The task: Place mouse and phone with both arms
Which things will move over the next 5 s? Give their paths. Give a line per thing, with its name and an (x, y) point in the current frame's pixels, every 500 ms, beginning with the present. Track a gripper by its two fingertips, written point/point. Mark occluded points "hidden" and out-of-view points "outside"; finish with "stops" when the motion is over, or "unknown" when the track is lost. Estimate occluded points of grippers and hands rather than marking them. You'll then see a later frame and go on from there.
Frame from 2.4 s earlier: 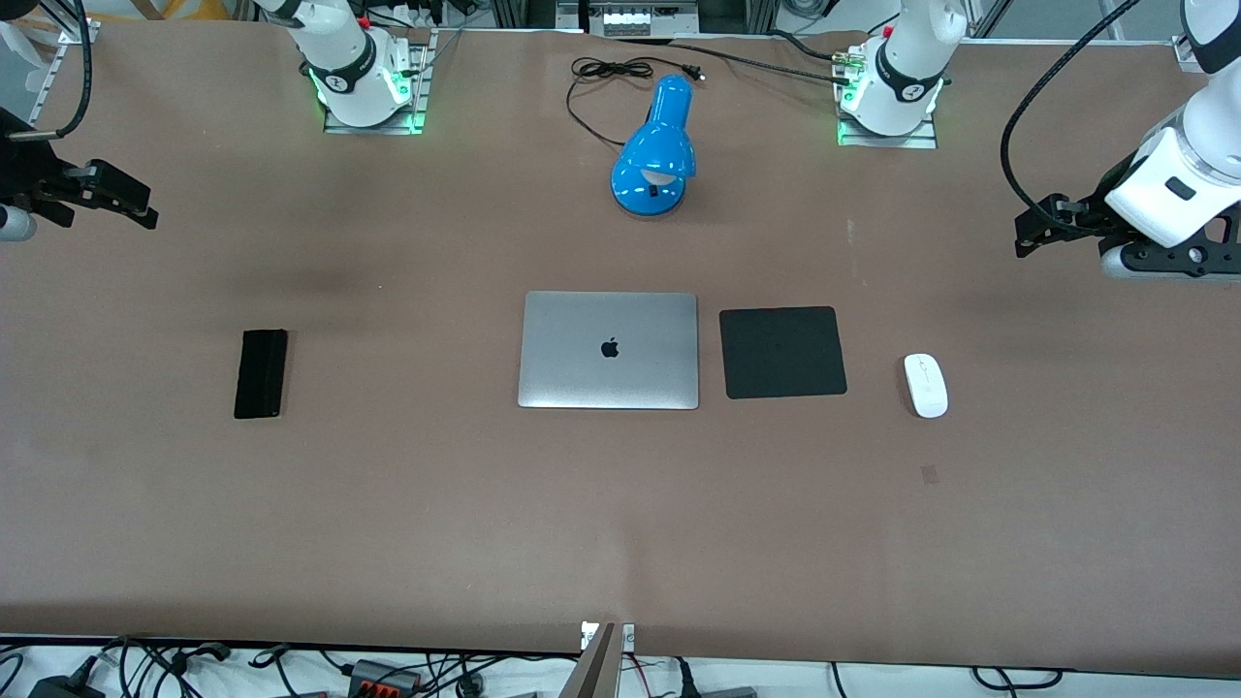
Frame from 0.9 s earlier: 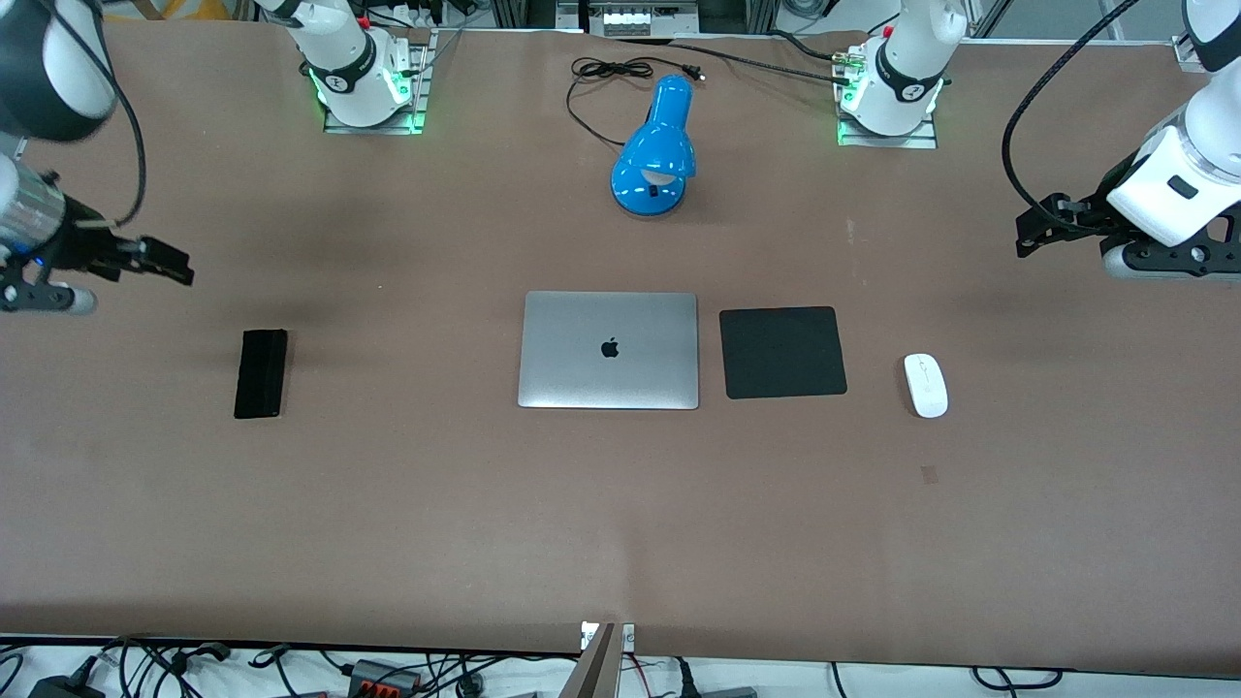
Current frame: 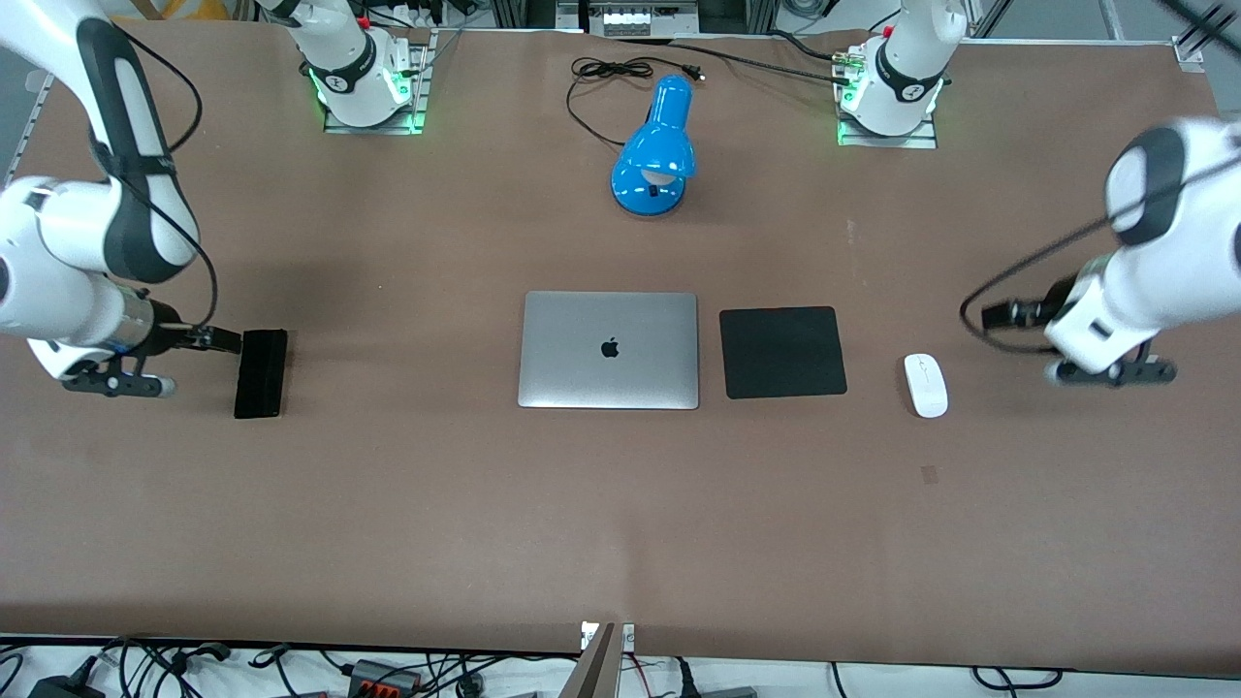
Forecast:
black smartphone: (262, 372) (262, 372) (262, 372) (262, 372) (262, 372) (262, 372) (263, 374) (278, 373) (359, 367) (447, 362) (482, 360)
white computer mouse: (925, 384) (925, 384) (925, 384) (925, 384) (929, 385) (936, 388) (947, 391) (865, 372) (816, 361) (804, 359) (805, 359)
robot's left gripper: (986, 328)/(1050, 327) (926, 394)/(981, 394) (906, 399)/(956, 399) (901, 393)/(949, 393) (907, 394)/(940, 394) (911, 400)/(944, 400) (930, 402)/(966, 403) (850, 384)/(886, 390) (786, 372)/(819, 376) (786, 366)/(819, 369) (782, 371)/(832, 372)
robot's right gripper: (181, 343)/(236, 348) (203, 368)/(253, 372) (217, 373)/(266, 376) (227, 374)/(276, 377) (235, 374)/(283, 376) (237, 373)/(285, 375) (241, 374)/(281, 376) (246, 371)/(286, 372) (333, 376)/(376, 372) (439, 357)/(480, 359) (457, 360)/(496, 364)

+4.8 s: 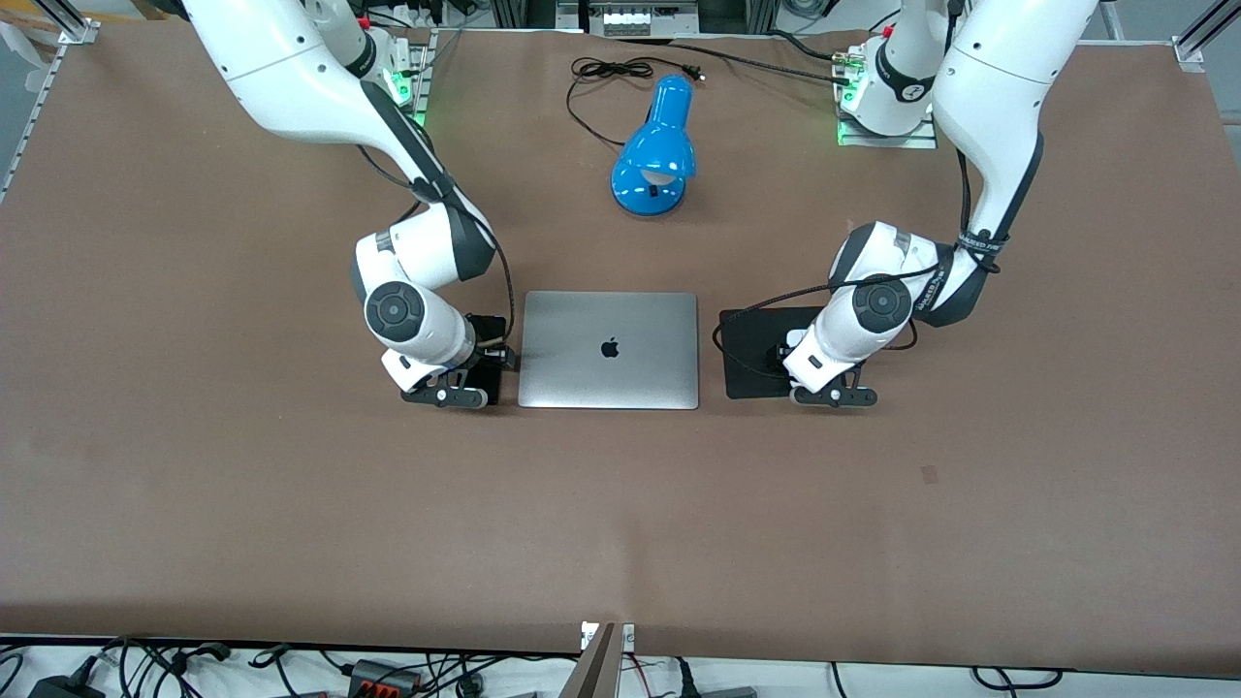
robot's left gripper: (779, 367)/(827, 368) (812, 375)/(868, 377) (908, 381)/(974, 390) (993, 321)/(1068, 334) (1022, 286)/(1101, 297) (1016, 250)/(1094, 257) stops
robot's right gripper: (459, 360)/(498, 363) (462, 358)/(501, 361) (465, 356)/(504, 359) (438, 358)/(491, 363) (323, 364)/(386, 368) (132, 345)/(203, 350) (55, 335)/(131, 338) (67, 292)/(143, 295) (86, 275)/(161, 274) stops

